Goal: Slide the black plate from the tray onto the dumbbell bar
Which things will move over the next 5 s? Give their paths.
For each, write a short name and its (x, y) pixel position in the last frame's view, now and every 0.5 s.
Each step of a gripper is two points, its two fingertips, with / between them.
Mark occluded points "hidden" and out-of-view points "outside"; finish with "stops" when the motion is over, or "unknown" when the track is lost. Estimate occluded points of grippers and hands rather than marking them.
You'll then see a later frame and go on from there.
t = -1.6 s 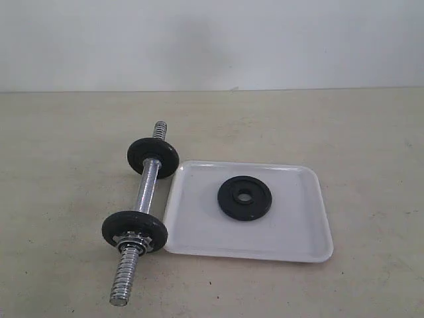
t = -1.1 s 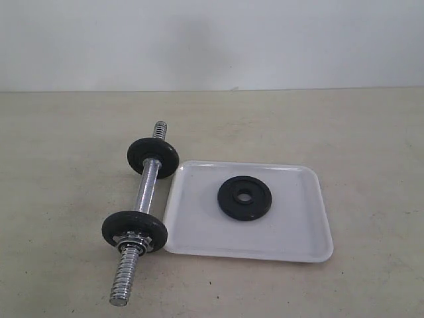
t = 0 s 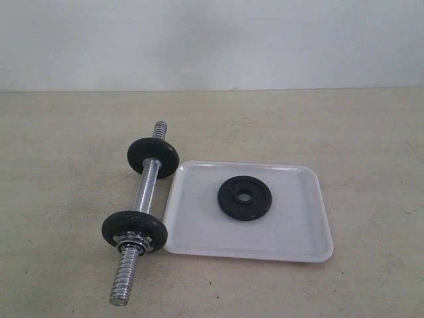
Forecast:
robot's left gripper: outside outside outside outside outside outside outside outside outside (36, 120)/(39, 121) (119, 156)/(139, 154)
robot's right gripper: outside outside outside outside outside outside outside outside (416, 83)/(419, 80) (410, 80)/(413, 79) (345, 89)/(399, 72)

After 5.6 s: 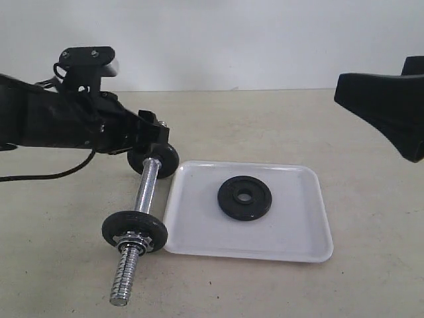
chrome dumbbell bar with plates: (141, 205) (141, 205) (141, 205) (141, 205) (141, 205) (141, 205) (144, 202) (141, 199) (135, 200) (131, 202) (130, 202)
robot's left gripper: (133, 131)/(168, 137) (139, 170)/(170, 172) (144, 185)/(174, 187) (147, 186)/(176, 188) (138, 183)/(168, 186) (138, 183)/(168, 186) (139, 185)/(169, 188) (153, 185)/(168, 187) (159, 184)/(173, 187) (156, 181)/(169, 185) (152, 168)/(165, 173)
robot's right gripper: (336, 86)/(400, 69) (335, 88)/(398, 70) (333, 90)/(395, 71) (330, 91)/(391, 71) (330, 91)/(391, 72) (330, 91)/(391, 72) (329, 92)/(389, 72) stops

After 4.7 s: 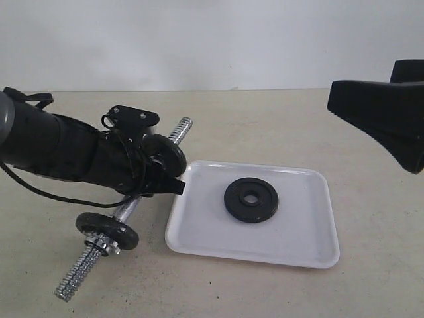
robot's left gripper: (155, 177)/(168, 181) (149, 172)/(162, 177) (161, 169)/(174, 174) (163, 173)/(176, 179) (160, 178)/(172, 184) stops
robot's right gripper: (328, 94)/(388, 73) (329, 93)/(390, 73) (331, 90)/(393, 71) (330, 85)/(389, 69) (328, 84)/(353, 86) (313, 89)/(342, 91) (252, 124)/(292, 108) (235, 163)/(271, 151) (232, 190)/(266, 179) (222, 193)/(276, 174) (223, 190)/(276, 172)

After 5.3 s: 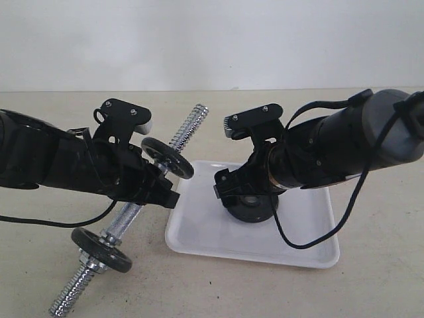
black weight plate: (251, 199) (251, 199) (251, 199) (251, 199) (251, 199) (251, 199) (251, 199) (251, 199) (254, 192) (258, 184) (257, 184)
chrome dumbbell bar with plates: (131, 209) (131, 209) (131, 209) (131, 209) (131, 209) (131, 209) (131, 209) (131, 209) (124, 213) (117, 218) (111, 219)
robot's left gripper: (161, 178)/(173, 184) (162, 178)/(174, 184) (162, 178)/(174, 185) (162, 178)/(174, 185) (162, 178)/(174, 185) (162, 178)/(174, 185) (162, 178)/(174, 185) (162, 178)/(174, 185) (163, 179)/(175, 185) (151, 192)/(162, 200) (144, 191)/(155, 200)
robot's right gripper: (226, 190)/(278, 171) (224, 205)/(276, 185) (223, 205)/(275, 187) (222, 205)/(275, 191) (224, 210)/(278, 197) (224, 212)/(278, 198) (224, 213)/(277, 197) (228, 212)/(274, 198) (231, 212)/(276, 197) (238, 193)/(286, 179) (236, 187)/(284, 174)

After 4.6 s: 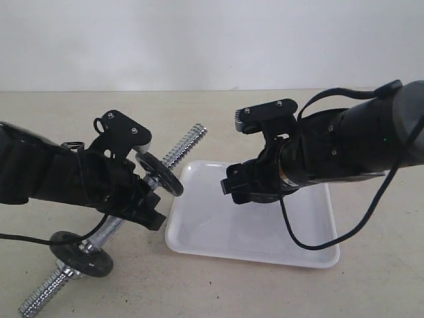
black weight plate: (258, 183) (257, 185) (246, 172) (259, 167) (252, 157) (241, 115) (233, 111) (224, 119) (218, 126) stops
chrome dumbbell bar with plates: (116, 219) (110, 219) (95, 211) (88, 202) (94, 207) (99, 211) (103, 212) (107, 213) (111, 213) (115, 213) (118, 213)
robot's left gripper: (149, 191)/(160, 199) (142, 193)/(153, 202) (124, 179)/(136, 189) (110, 169)/(122, 179) (120, 176)/(131, 188) (128, 181)/(138, 193) (140, 187)/(148, 201) (144, 189)/(152, 203) (143, 189)/(152, 203) (152, 193)/(160, 207) (152, 188)/(160, 202)
robot's right gripper: (237, 186)/(285, 172) (234, 187)/(282, 174) (220, 171)/(267, 166) (232, 157)/(271, 168) (235, 146)/(261, 165) (229, 98)/(247, 128) (222, 85)/(241, 118) (204, 99)/(227, 128) (203, 109)/(227, 137) (204, 109)/(228, 137) (203, 106)/(227, 134)

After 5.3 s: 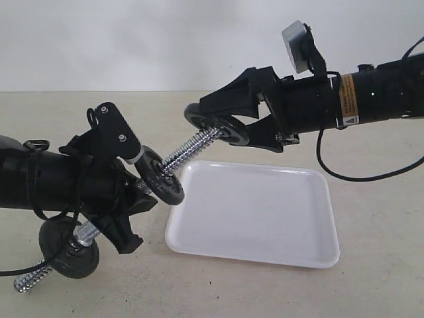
black weight plate: (217, 125) (201, 131) (189, 144) (188, 144) (188, 144) (188, 143) (189, 143) (188, 144) (138, 161) (138, 150) (142, 149)
chrome dumbbell bar with plates: (115, 211) (116, 211) (125, 208) (125, 208) (125, 208) (126, 207) (127, 206) (126, 205) (89, 212) (95, 210) (105, 211)
robot's left gripper: (146, 185)/(154, 198) (148, 183)/(157, 196) (156, 179)/(165, 192) (156, 179)/(165, 192) (156, 180)/(166, 192) (155, 178)/(165, 191) (156, 178)/(165, 190) (155, 178)/(164, 191) (121, 177)/(132, 188) (122, 175)/(135, 182) (144, 171)/(157, 174)
robot's right gripper: (203, 107)/(227, 135) (184, 116)/(213, 139) (170, 130)/(202, 149) (170, 132)/(202, 149) (170, 133)/(202, 149) (169, 135)/(199, 144) (170, 138)/(199, 141) (169, 138)/(200, 142) (159, 114)/(193, 120) (160, 116)/(194, 119) (161, 133)/(191, 130)

